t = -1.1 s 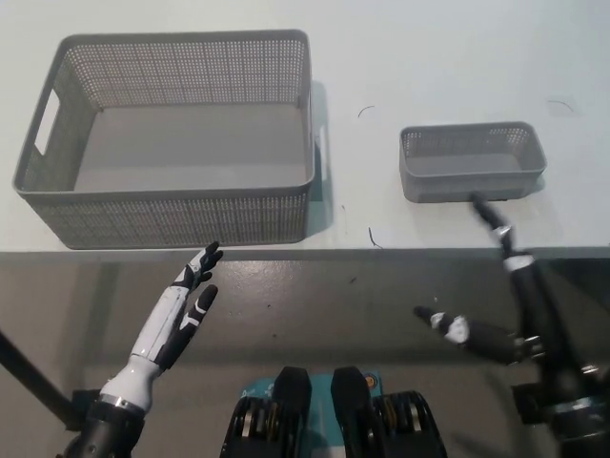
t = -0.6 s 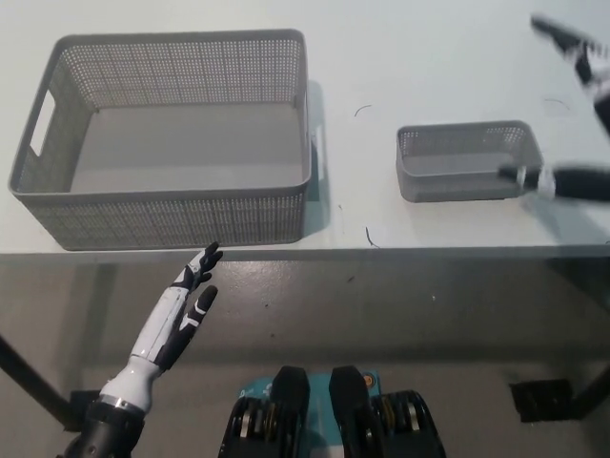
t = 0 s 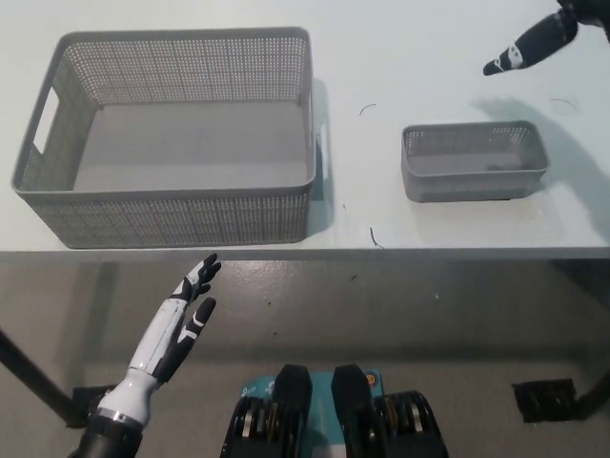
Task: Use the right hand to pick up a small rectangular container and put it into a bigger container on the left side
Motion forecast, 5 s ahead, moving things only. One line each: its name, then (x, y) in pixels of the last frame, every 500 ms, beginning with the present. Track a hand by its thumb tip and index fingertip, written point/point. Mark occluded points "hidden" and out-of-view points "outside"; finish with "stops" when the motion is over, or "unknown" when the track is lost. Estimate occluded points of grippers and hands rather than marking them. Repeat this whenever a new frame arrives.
small grey rectangular basket: (474, 160) (474, 160) (474, 160) (474, 160) (474, 158) (473, 155) (473, 155) (473, 155) (472, 157) (470, 152) (453, 88)
left robot hand: (213, 300)/(215, 254) (213, 306)/(217, 257) (215, 309)/(219, 259) (216, 322)/(222, 272) (219, 331)/(226, 283) (227, 340)/(235, 292) (230, 342)/(237, 293) (233, 343)/(240, 294) (236, 343)/(242, 293) stops
right robot hand: (484, 72)/(477, 0) (488, 106)/(438, 19) (481, 150)/(423, 84) (485, 198)/(432, 140) (490, 179)/(448, 113) (476, 109)/(434, 36) (473, 131)/(436, 61) (461, 175)/(428, 108) (459, 186)/(431, 121) (451, 180)/(443, 115) (426, 101)/(433, 63)

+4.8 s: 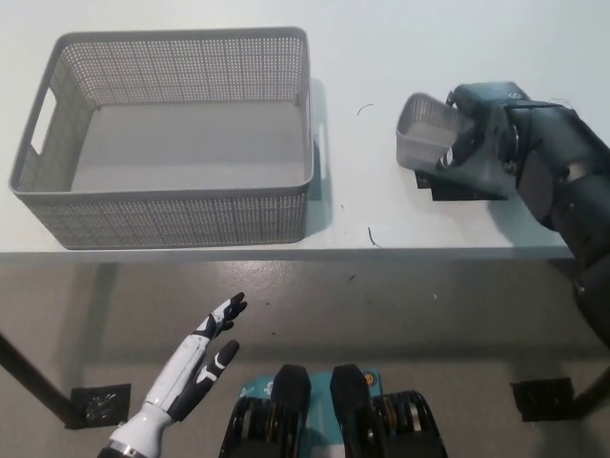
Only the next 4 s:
small grey rectangular basket: (463, 146) (438, 2) hidden hidden (177, 109) (162, 161) stops
left robot hand: (236, 342)/(243, 293) (238, 335)/(245, 284) (239, 326)/(245, 278) (237, 323)/(243, 275) (236, 320)/(243, 271) stops
right robot hand: (439, 166)/(448, 105) (405, 3)/(410, 0) outside outside (168, 94)/(152, 10) (137, 65)/(129, 0) outside (332, 133)/(351, 0) (332, 347)/(357, 211)

